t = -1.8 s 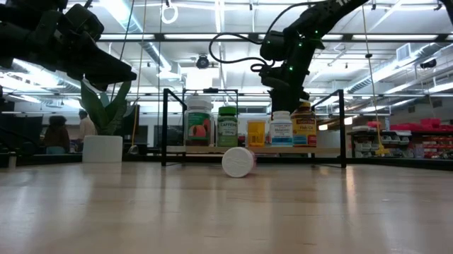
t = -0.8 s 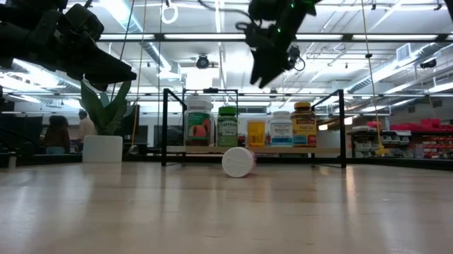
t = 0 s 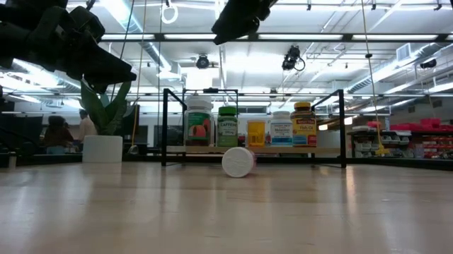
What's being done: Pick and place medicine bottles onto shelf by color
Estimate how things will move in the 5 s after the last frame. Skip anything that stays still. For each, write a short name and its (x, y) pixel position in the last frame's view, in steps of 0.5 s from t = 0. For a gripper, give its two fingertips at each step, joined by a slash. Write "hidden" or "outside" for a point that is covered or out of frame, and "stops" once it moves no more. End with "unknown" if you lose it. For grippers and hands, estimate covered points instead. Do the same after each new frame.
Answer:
pink Pepto bottle: (240, 162) (240, 162) (240, 162) (240, 162) (240, 162) (241, 162) (244, 161) (238, 161) (237, 161) (234, 161) (230, 161)
robot's right gripper: (215, 32)/(217, 42) (205, 65)/(205, 73) (192, 86)/(186, 87) (201, 99)/(190, 98) (209, 102)/(196, 99) (250, 150)/(226, 135) (258, 163)/(229, 149) (264, 159)/(238, 145) (283, 153)/(267, 139) (260, 129)/(262, 124) (237, 141)/(247, 138)

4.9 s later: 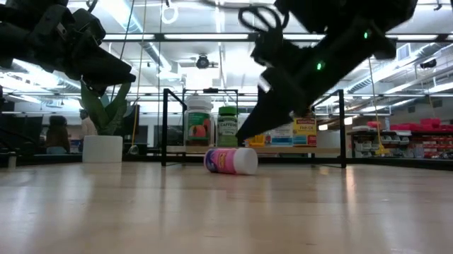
pink Pepto bottle: (231, 161) (227, 161) (226, 161) (226, 161) (226, 153) (231, 139) (237, 121) (232, 102) (234, 81) (240, 56) (247, 58)
robot's right gripper: (238, 132)/(247, 131) (232, 152)/(246, 146) (237, 160)/(249, 152) (242, 166)/(251, 160) (241, 161)/(248, 156) (246, 139)/(252, 138) (250, 122)/(255, 121) (246, 99)/(251, 98) (249, 80)/(251, 81) (254, 48)/(256, 53) (257, 55)/(261, 59)

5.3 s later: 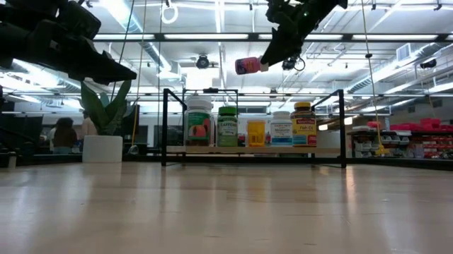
pink Pepto bottle: (251, 66) (253, 74) (285, 81) (311, 94) (333, 109) (395, 122) (399, 133) (404, 143) (406, 147) (409, 146) (417, 144)
robot's right gripper: (261, 62)/(265, 66) (260, 68)/(263, 70) (287, 71)/(290, 74) (318, 83)/(321, 87) (331, 92)/(334, 99) (411, 96)/(411, 104) (433, 112)/(434, 119) (418, 120)/(421, 126) (410, 123)/(413, 129) (414, 122)/(417, 128) (423, 120)/(426, 125)

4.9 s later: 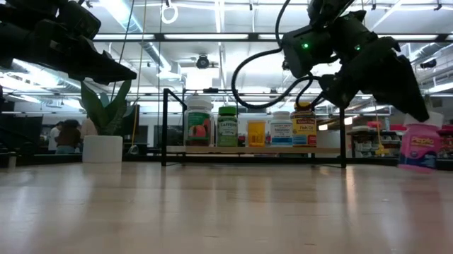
pink Pepto bottle: (420, 143) (401, 148) (404, 149) (405, 150) (406, 150) (397, 146) (356, 126) (315, 107) (287, 94) (307, 108) (324, 122)
robot's right gripper: (428, 117)/(431, 122) (413, 126)/(416, 129) (404, 133)/(403, 135) (395, 136)/(392, 138) (411, 132)/(404, 135) (411, 131)/(406, 134) (347, 86)/(347, 89) (297, 83)/(299, 87) (286, 81)/(289, 84) (301, 90)/(302, 95) (326, 111)/(326, 113)

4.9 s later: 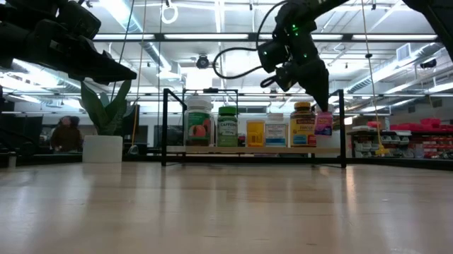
pink Pepto bottle: (324, 120) (326, 131) (324, 131) (318, 131) stops
robot's left gripper: (136, 76)/(130, 72) (136, 76)/(130, 72) (136, 76)/(130, 72) (136, 76)/(130, 72) (136, 76)/(130, 72) (136, 76)/(130, 72) (140, 62)/(135, 56) (122, 48)/(117, 41) (121, 60)/(117, 52) stops
robot's right gripper: (324, 110)/(325, 112) (326, 121)/(324, 122) (327, 122)/(322, 123) (323, 124)/(317, 125) (310, 99)/(308, 99) (292, 50)/(294, 55) (317, 33)/(318, 45) (335, 38)/(333, 54) (338, 51)/(337, 66) stops

